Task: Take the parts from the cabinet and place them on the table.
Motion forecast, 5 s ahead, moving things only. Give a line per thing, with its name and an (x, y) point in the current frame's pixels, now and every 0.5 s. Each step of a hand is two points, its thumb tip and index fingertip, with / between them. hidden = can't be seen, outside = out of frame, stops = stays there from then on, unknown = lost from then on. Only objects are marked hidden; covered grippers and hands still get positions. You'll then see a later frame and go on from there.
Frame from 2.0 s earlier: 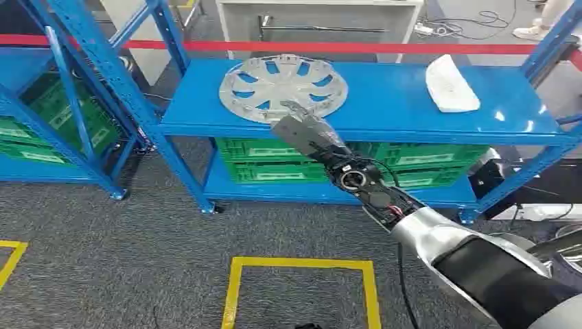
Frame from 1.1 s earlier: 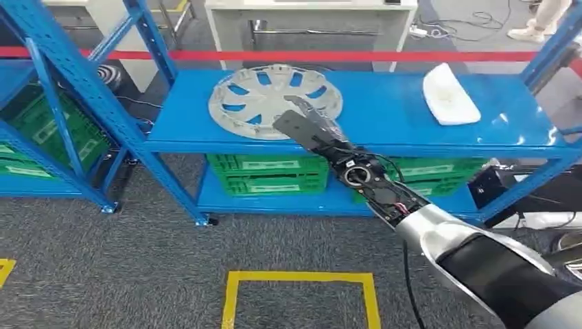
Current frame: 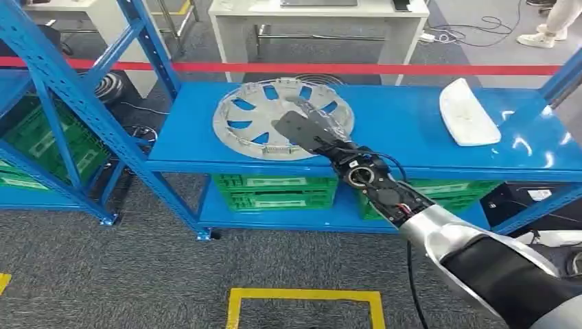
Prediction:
grey plastic hubcap: (284, 119) (279, 125) (272, 126) (274, 128) (261, 132) (246, 136) (257, 137) (264, 139) (269, 141) (272, 143) (286, 142)
right robot hand: (278, 130)/(286, 98) (271, 145)/(291, 105) (276, 158)/(285, 112) (277, 167)/(280, 121) (274, 169)/(276, 124) (272, 171)/(273, 126) (273, 171)/(274, 128) (275, 171)/(274, 130) (276, 169)/(272, 131) (277, 167)/(269, 130) (283, 165)/(282, 128)

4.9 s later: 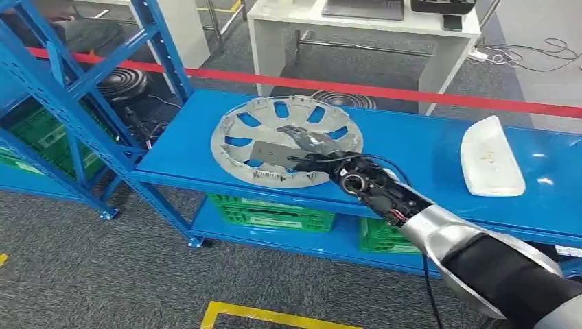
right robot hand: (282, 165)/(277, 129) (289, 163)/(298, 125) (300, 171)/(298, 131) (303, 169)/(297, 128) (296, 159)/(295, 116) (290, 152)/(293, 109) (283, 165)/(294, 127) (280, 174)/(296, 139) (287, 180)/(298, 145) (294, 186)/(297, 151) (296, 188)/(291, 153)

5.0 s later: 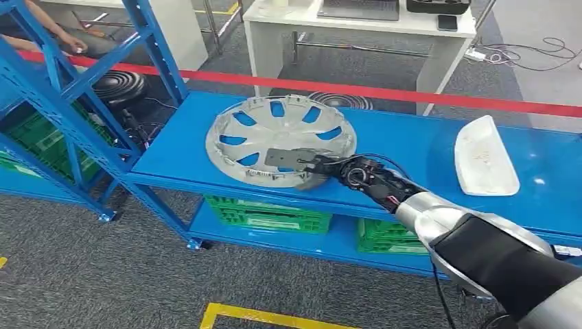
grey plastic hubcap: (281, 142) (281, 142) (281, 142) (282, 144) (285, 147) (291, 147) (289, 143) (286, 138) (229, 137) (172, 135) (127, 164)
right robot hand: (296, 188)/(291, 153) (301, 195)/(285, 158) (301, 196)/(284, 159) (298, 191)/(285, 162) (289, 187)/(288, 163) (281, 187)/(285, 161) (275, 179)/(284, 155) (270, 172)/(282, 150) (248, 172)/(257, 149) (226, 173)/(232, 148) (202, 193)/(206, 167)

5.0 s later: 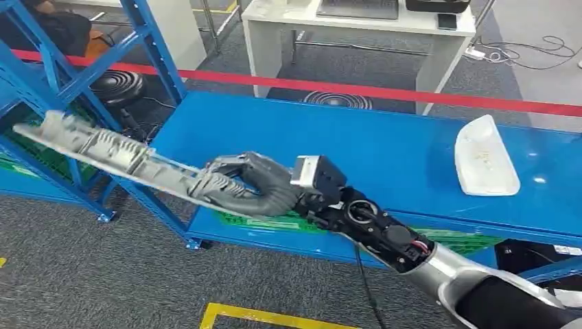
grey plastic hubcap: (127, 164) (109, 179) (96, 187) (93, 190) (81, 196) (86, 198) (88, 202) (89, 205) (98, 205) (107, 203) (100, 204)
right robot hand: (202, 193)/(206, 167) (197, 210)/(202, 180) (191, 219)/(195, 185) (191, 222)/(195, 188) (182, 226)/(186, 193) (182, 227)/(187, 196) (180, 230)/(185, 199) (177, 232)/(183, 201) (180, 232)/(185, 202) (186, 231)/(192, 201) (181, 230)/(186, 200)

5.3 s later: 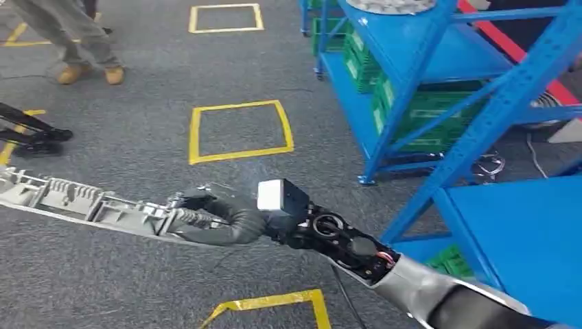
grey plastic hubcap: (89, 205) (98, 201) (88, 207) (82, 211) (83, 212) (83, 213) (80, 215) (75, 217) (71, 219) (80, 219) (73, 221)
right robot hand: (171, 231)/(176, 200) (178, 231)/(184, 199) (174, 235)/(179, 202) (170, 238)/(175, 205) (169, 238)/(174, 205) (168, 238)/(173, 205) (166, 239)/(170, 207) (164, 241)/(168, 208) (162, 243)/(165, 210) (167, 244)/(170, 210) (163, 245)/(164, 211)

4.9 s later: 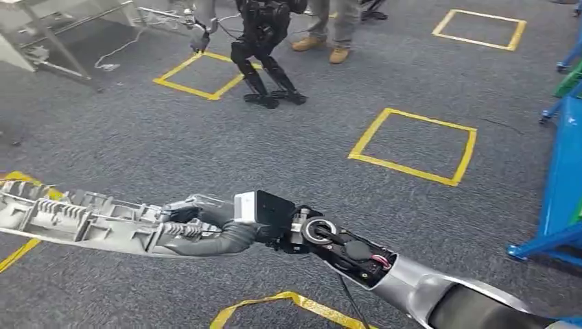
grey plastic hubcap: (73, 220) (76, 225) (67, 231) (74, 229) (69, 233) (64, 238) (73, 237) (74, 236) (76, 234) stops
right robot hand: (162, 244)/(164, 211) (166, 249)/(166, 213) (159, 251)/(159, 215) (165, 251)/(164, 215) (162, 255)/(161, 218) (159, 259)/(158, 220) (167, 257)/(165, 219) (167, 258)/(165, 219) (170, 257)/(168, 219) (173, 257)/(171, 219) (175, 256)/(173, 219)

